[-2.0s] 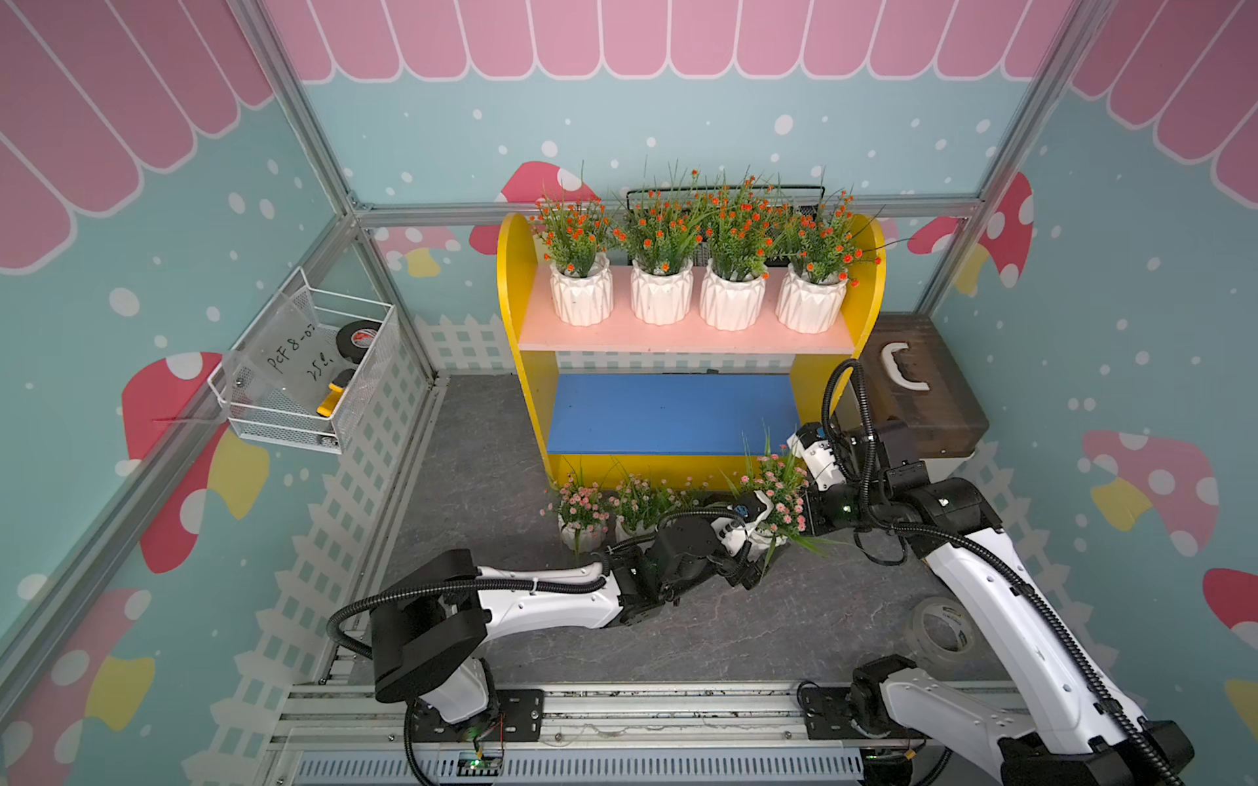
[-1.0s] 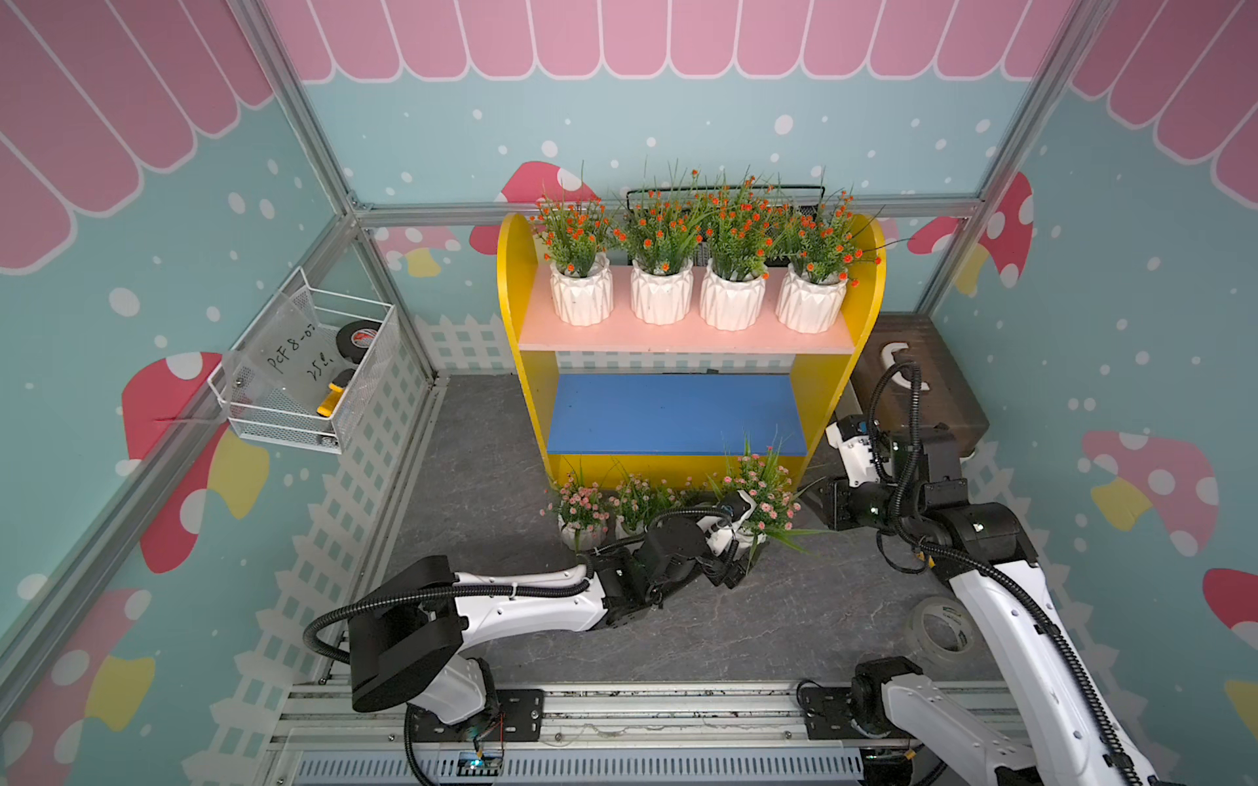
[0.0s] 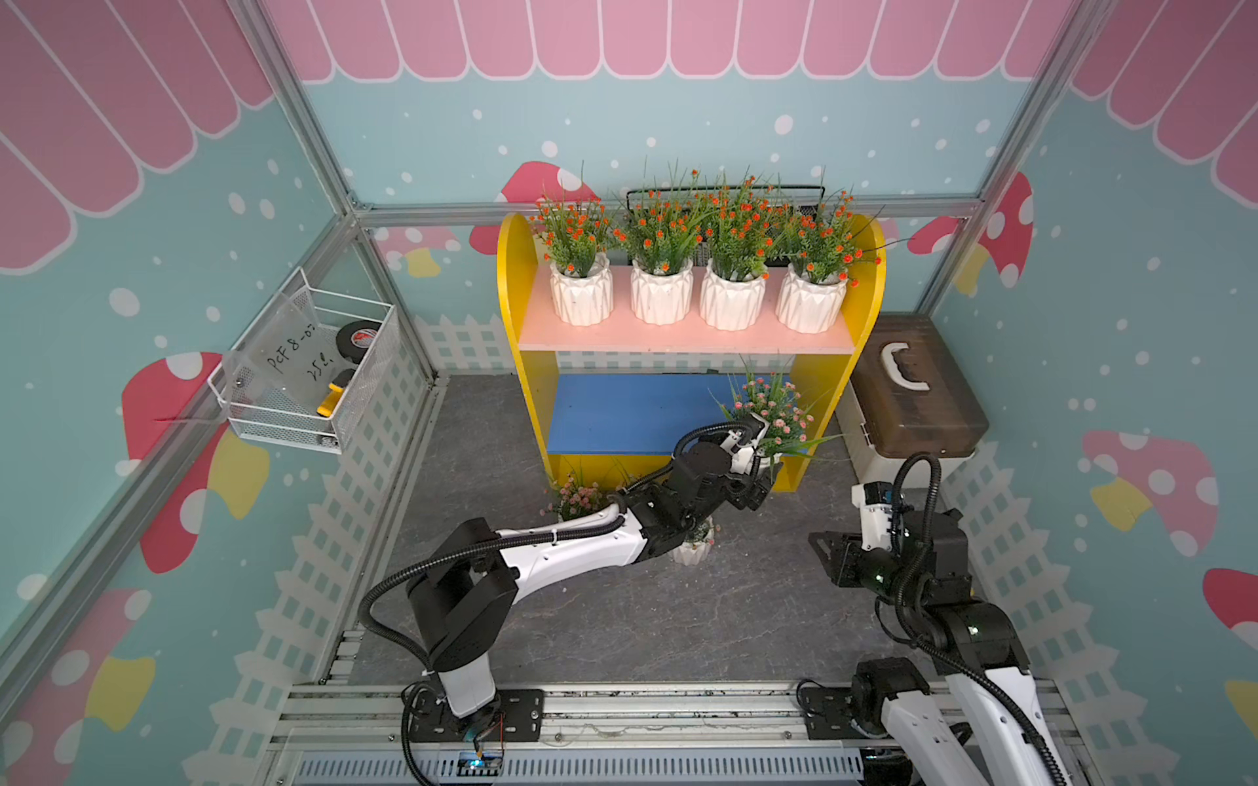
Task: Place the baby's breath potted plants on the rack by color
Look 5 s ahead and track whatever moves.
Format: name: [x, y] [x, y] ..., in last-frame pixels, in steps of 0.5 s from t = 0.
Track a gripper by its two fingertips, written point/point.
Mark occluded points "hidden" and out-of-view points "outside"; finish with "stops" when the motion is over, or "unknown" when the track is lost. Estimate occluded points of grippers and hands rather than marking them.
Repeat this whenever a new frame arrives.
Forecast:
pink-flower plant in white pot: [769, 424] [779, 397] stops
robot's left gripper: [736, 432]/[778, 463] [748, 404]/[791, 429] [745, 397]/[786, 418] [757, 386]/[797, 406] [758, 386]/[797, 406] [757, 387]/[796, 406] [758, 384]/[800, 406] [747, 388]/[790, 413] [733, 404]/[775, 431] [719, 429]/[763, 462] [668, 473]/[715, 503]
robot's right gripper: [810, 536]/[822, 537] [803, 534]/[815, 534] [802, 535]/[812, 535] [802, 535]/[813, 535] [802, 535]/[813, 535] [802, 535]/[813, 534] [801, 534]/[816, 534] [799, 533]/[816, 534] [789, 526]/[806, 528] [763, 525]/[778, 525] [739, 530]/[753, 529]

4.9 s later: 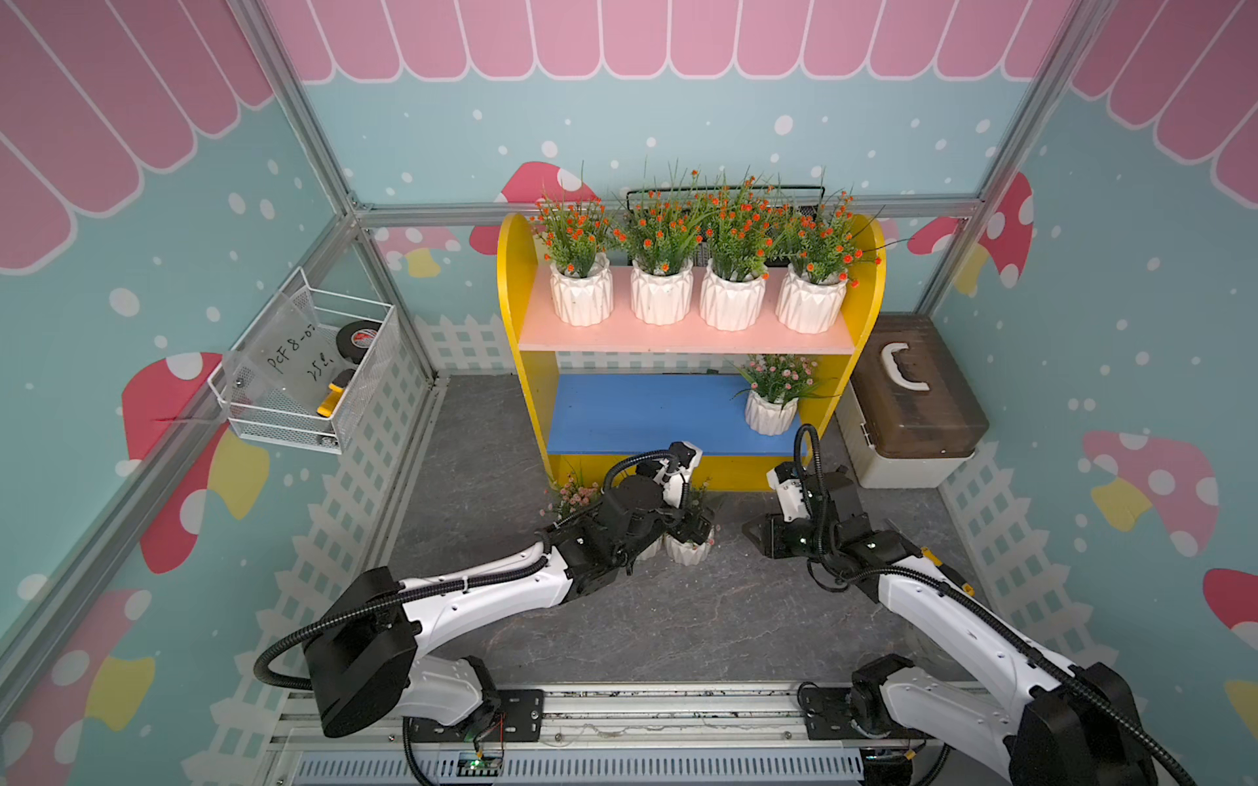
pink-flower plant in white pot: [688, 527] [688, 527] [688, 527] [688, 527] [700, 524] [721, 515] [739, 504] [743, 507] [747, 509] [748, 509] [747, 499]
robot's left gripper: [678, 465]/[724, 496] [641, 484]/[690, 511] [626, 489]/[675, 514] [621, 491]/[671, 515] [624, 491]/[674, 516] [644, 501]/[691, 532] [693, 520]/[733, 560] [723, 503]/[766, 543] stops
robot's right gripper: [744, 528]/[758, 527] [718, 524]/[731, 521] [704, 521]/[716, 518] [701, 518]/[709, 516] [705, 516]/[708, 515] [742, 507]/[744, 507] [752, 494]/[754, 493] [758, 499]/[760, 499] [757, 506]/[760, 506] [757, 504]/[760, 503] [780, 486]/[789, 485]

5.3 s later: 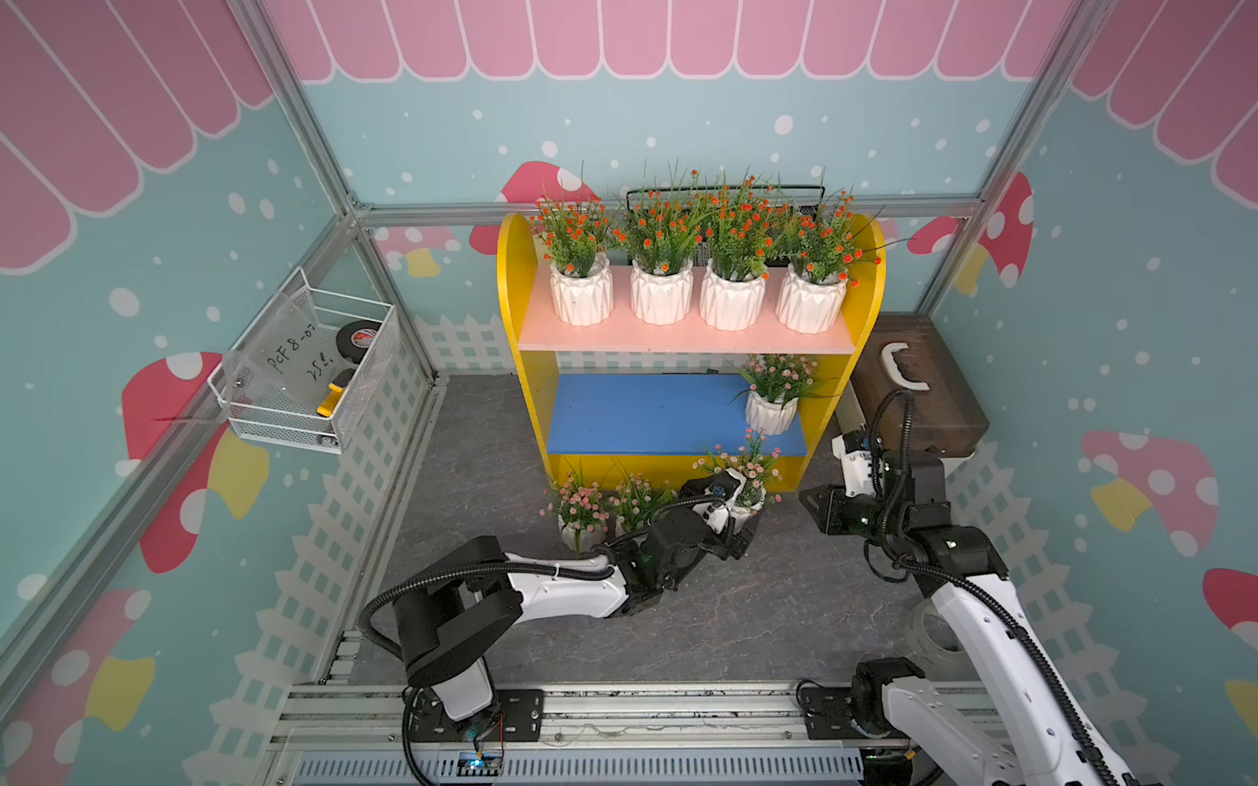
pink-flower plant in white pot: [743, 483] [729, 431] [721, 402] stops
robot's left gripper: [720, 479]/[761, 509] [704, 424]/[750, 446] [694, 403]/[738, 419] [702, 397]/[744, 411] [703, 392]/[743, 405] [703, 394]/[747, 410] [695, 388]/[743, 409] [683, 413]/[732, 443] [625, 466]/[675, 493] [584, 485]/[638, 504] [570, 494]/[625, 511]
robot's right gripper: [800, 495]/[811, 495] [796, 521]/[806, 522] [796, 519]/[806, 520] [797, 519]/[806, 519] [796, 519]/[806, 519] [795, 519]/[808, 520] [794, 518]/[810, 519] [772, 522]/[787, 522] [726, 519]/[739, 517] [680, 510]/[692, 507] [654, 509]/[665, 506]

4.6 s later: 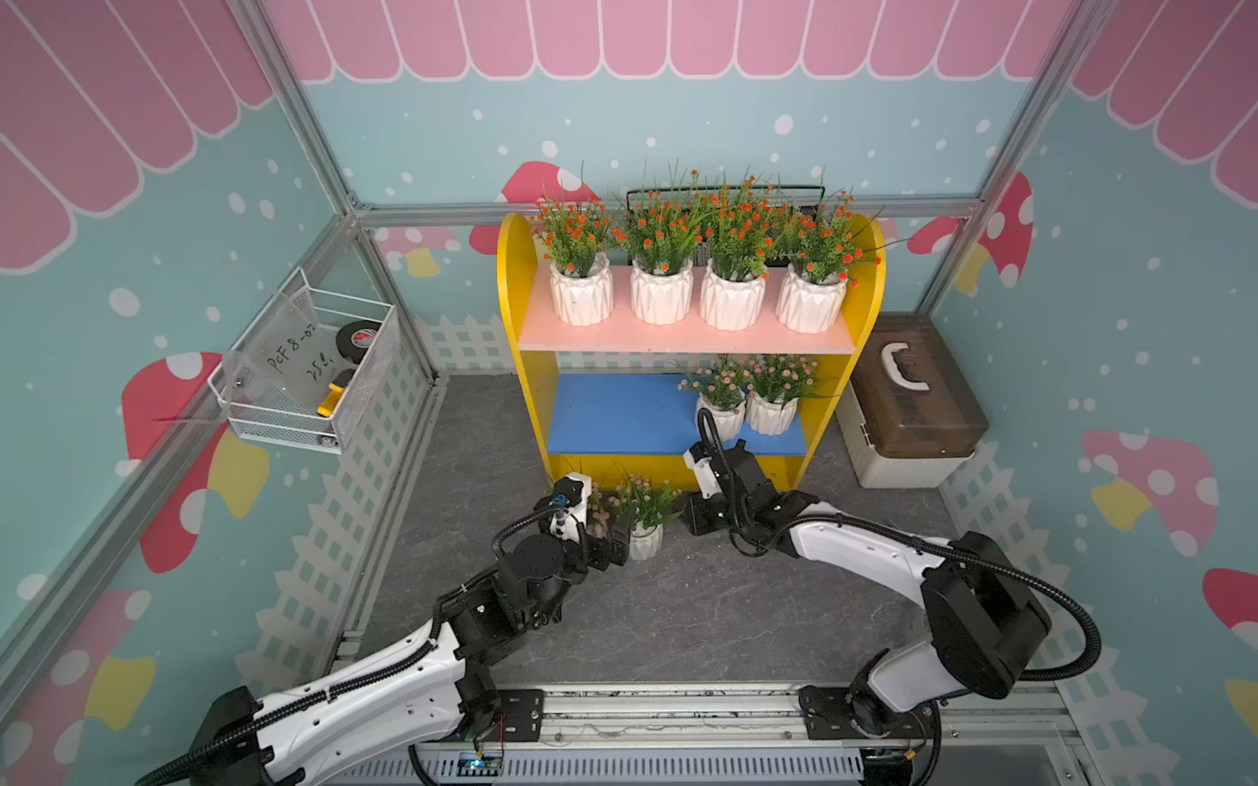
pink-flower plant in white pot: [641, 519] [641, 519] [640, 518] [651, 516] [677, 504] [690, 502] [697, 505] [701, 507] [700, 507] [697, 501] [688, 479]
robot's left gripper: [580, 488]/[634, 506] [570, 494]/[624, 511] [571, 497]/[625, 514] [575, 498]/[628, 516] [597, 500]/[647, 523] [635, 510]/[679, 543] [676, 498]/[719, 535] [685, 494]/[726, 528] [691, 495]/[727, 524] [686, 493]/[722, 520] [674, 475]/[711, 499]
robot's right gripper: [673, 509]/[686, 506] [652, 510]/[662, 507] [649, 511]/[656, 509] [657, 507]/[659, 506] [698, 492]/[701, 491] [705, 493]/[708, 492] [706, 497]/[709, 497] [710, 501]/[712, 500] [712, 501]/[715, 501] [717, 490]/[725, 488] [765, 497]/[776, 495]

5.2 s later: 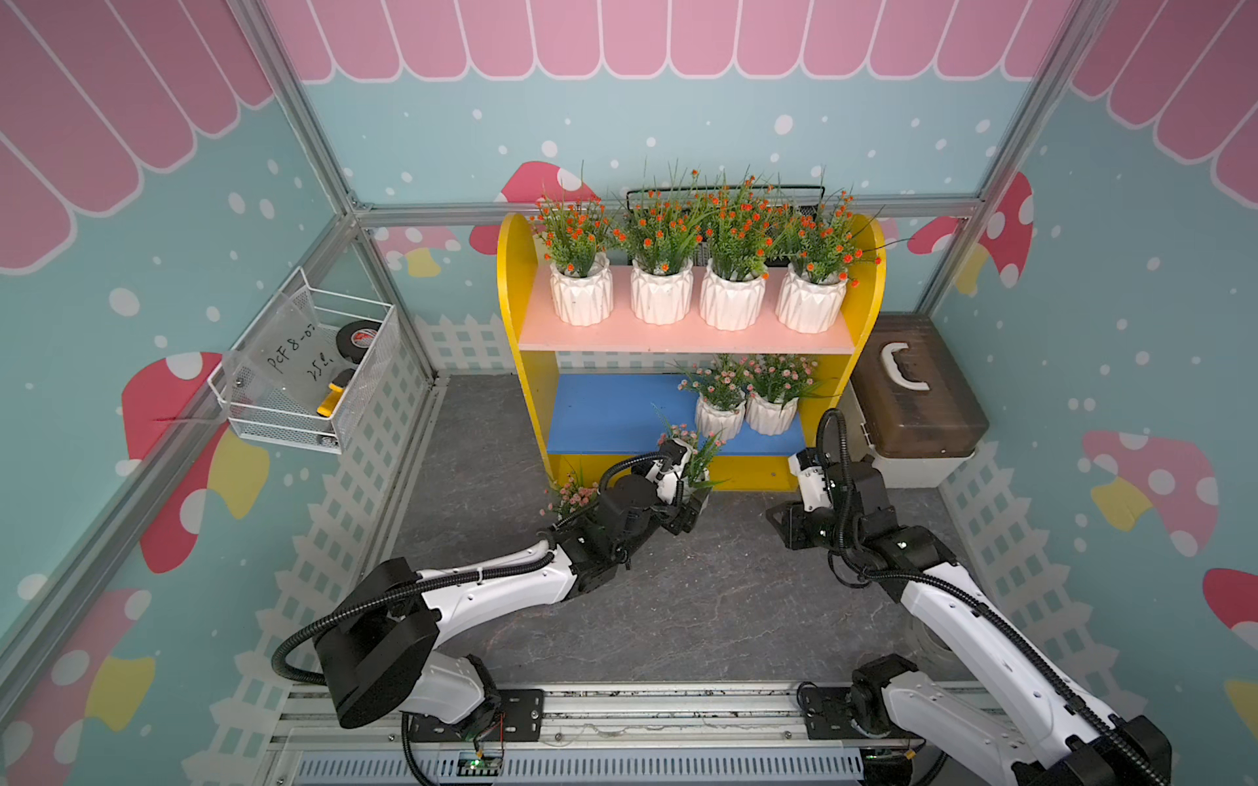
pink-flower plant in white pot: [684, 470] [670, 432] [662, 407] stops
robot's left gripper: [670, 460]/[709, 484] [653, 428]/[693, 448] [640, 406]/[679, 422] [643, 398]/[681, 412] [650, 388]/[687, 402] [652, 385]/[690, 399] [642, 376]/[690, 393] [642, 389]/[689, 410] [625, 431]/[674, 457] [547, 478]/[602, 489] [530, 496]/[586, 502]
robot's right gripper: [767, 513]/[779, 512] [772, 523]/[785, 522] [774, 524]/[789, 523] [776, 525]/[791, 523] [776, 526]/[791, 524] [776, 526]/[792, 525] [775, 527]/[791, 525] [765, 526]/[780, 524] [725, 526]/[738, 523] [669, 521]/[680, 517] [621, 511]/[631, 508]

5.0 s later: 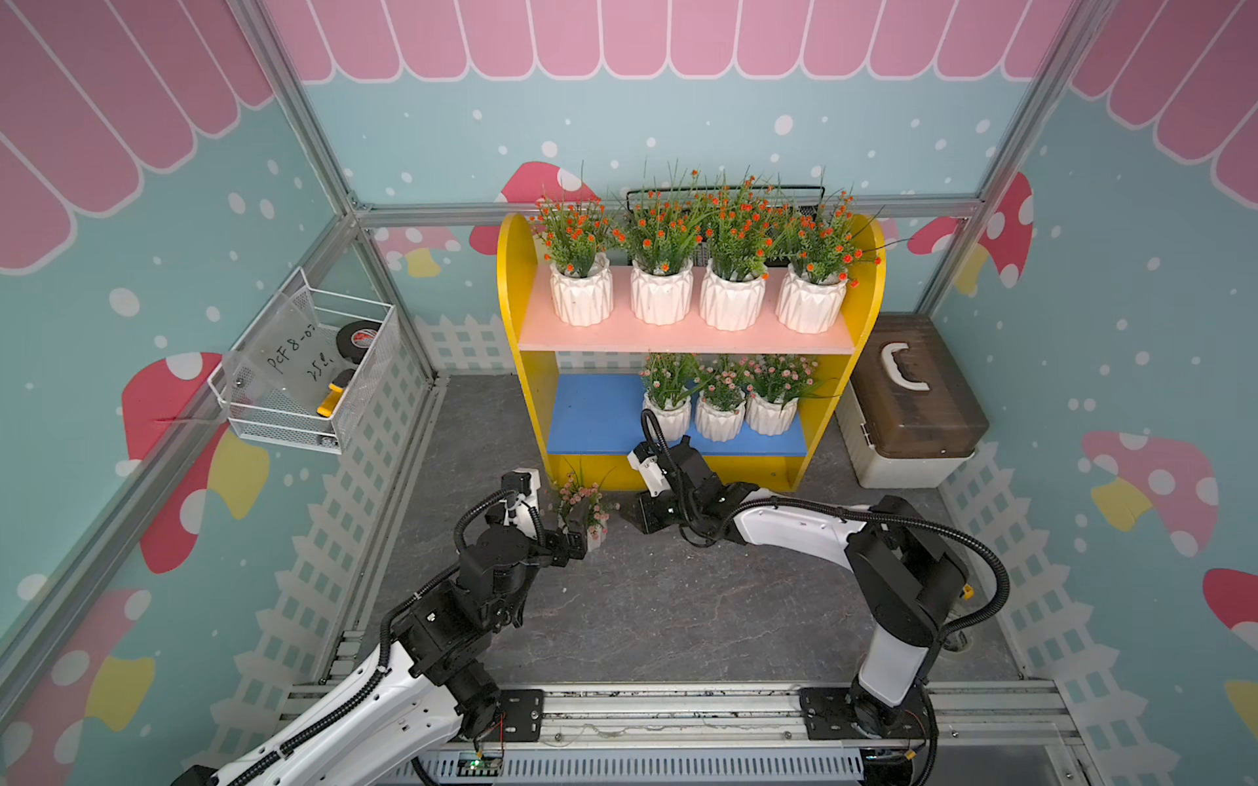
pink-flower plant in white pot: [582, 515] [582, 515] [578, 515] [576, 515] [578, 515] [621, 521] [666, 525] [690, 525] stops
robot's left gripper: [530, 496]/[586, 502] [527, 502]/[583, 507] [524, 503]/[580, 508] [523, 505]/[579, 510] [524, 505]/[580, 511] [537, 501]/[592, 509] [583, 501]/[631, 518] [622, 520]/[664, 548] [646, 526]/[685, 560] [672, 512]/[710, 547] [678, 511]/[715, 546]
robot's right gripper: [621, 511]/[631, 508] [603, 507]/[612, 503] [592, 504]/[600, 501] [588, 502]/[596, 499] [588, 500]/[592, 499] [631, 504]/[634, 503] [690, 517]/[692, 516] [705, 511]/[708, 511] stops

